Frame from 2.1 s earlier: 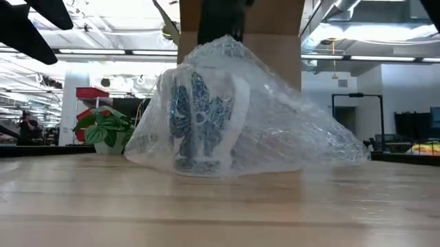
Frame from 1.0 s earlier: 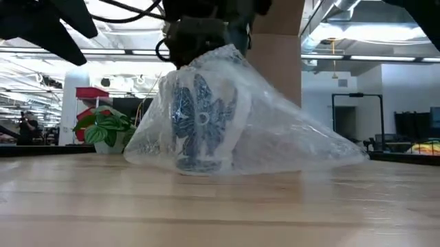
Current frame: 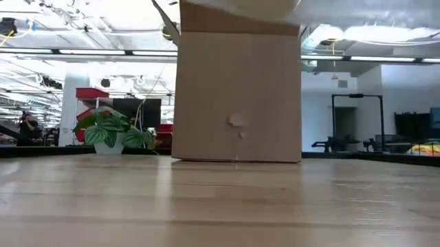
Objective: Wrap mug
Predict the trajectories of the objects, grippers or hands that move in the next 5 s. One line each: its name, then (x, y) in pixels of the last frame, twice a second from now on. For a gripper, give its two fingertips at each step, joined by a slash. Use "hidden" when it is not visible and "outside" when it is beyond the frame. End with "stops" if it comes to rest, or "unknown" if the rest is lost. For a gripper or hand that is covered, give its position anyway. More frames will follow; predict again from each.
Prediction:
white mug with blue flower: (244, 2) (228, 4) (214, 5) (234, 7) (249, 22) (224, 16) (218, 23) (223, 38) (228, 52) (234, 74) (225, 89)
clear bubble wrap: (309, 7) (299, 13) (299, 17) (302, 15) (282, 24) (265, 18) (264, 26) (274, 43) (285, 60) (280, 84) (262, 98)
left gripper: outside (63, 29)/(48, 1) outside outside outside outside outside outside (184, 79)/(196, 45) (167, 87)/(179, 57) (134, 72)/(135, 57)
right gripper: outside outside outside outside outside outside outside outside outside (230, 38)/(247, 40) (222, 52)/(239, 55)

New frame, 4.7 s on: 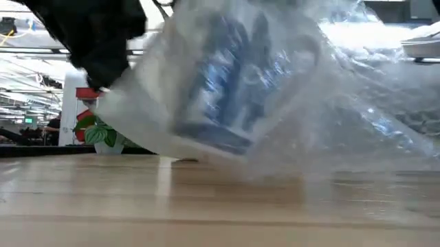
white mug with blue flower: (237, 84) (217, 93) (209, 80) (215, 89) (202, 109) (200, 110) (198, 110) (192, 110) (189, 109) (189, 71) hidden
clear bubble wrap: (275, 95) (253, 100) (262, 88) (275, 97) (273, 113) (271, 106) (255, 107) (211, 110) (207, 112) (207, 76) (202, 18)
left gripper: (155, 93)/(168, 65) (121, 59)/(113, 51) (177, 109)/(184, 81) (189, 127)/(198, 94) (189, 134)/(203, 104) (189, 134)/(202, 110) (187, 134)/(199, 111) (185, 134)/(197, 111) (185, 132)/(197, 110) (188, 94)/(200, 73) (175, 29)/(177, 17)
right gripper: (230, 38)/(247, 40) (217, 62)/(234, 64) (211, 39)/(228, 41) (221, 35)/(242, 36) (217, 38)/(244, 38) outside (326, 82)/(353, 75) (228, 108)/(280, 101) (224, 126)/(269, 106) (229, 82)/(272, 66) outside

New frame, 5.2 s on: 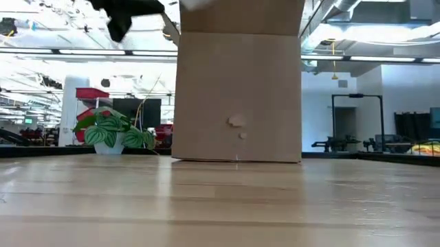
brown cardboard box: (237, 86) (237, 86) (237, 86) (237, 86) (237, 86) (229, 85) (223, 84) stops
right gripper: outside outside outside outside outside outside (222, 59)/(241, 62) (218, 57)/(246, 61) (217, 51)/(254, 58) outside outside

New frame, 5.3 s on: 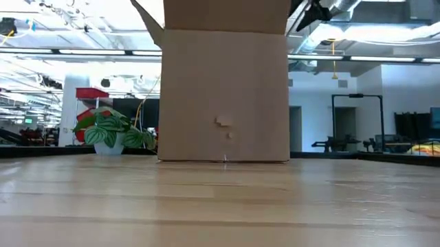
brown cardboard box: (224, 84) (224, 84) (224, 84) (225, 84) (225, 84) (236, 80) (253, 73) (262, 71) (246, 84) (252, 84) (273, 85)
right gripper: (276, 24)/(297, 31) (276, 26)/(293, 33) (277, 29)/(290, 35) (277, 31)/(289, 37) (278, 33)/(288, 39) outside outside outside outside outside outside

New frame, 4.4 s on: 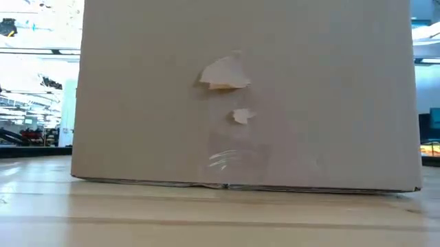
brown cardboard box: (247, 84) (268, 84) (285, 85) (285, 85) (285, 85) (288, 85) (292, 85) (293, 85) (296, 83) (290, 82) (282, 81)

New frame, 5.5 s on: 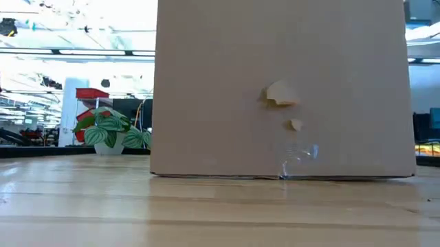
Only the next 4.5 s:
brown cardboard box: (282, 81) (282, 81) (284, 81) (291, 81) (292, 82) (289, 82) (280, 82) (276, 82) (292, 82) (308, 81)
left gripper: outside outside outside outside outside outside outside (192, 22)/(201, 15) (205, 27)/(214, 19) (219, 33)/(227, 24)

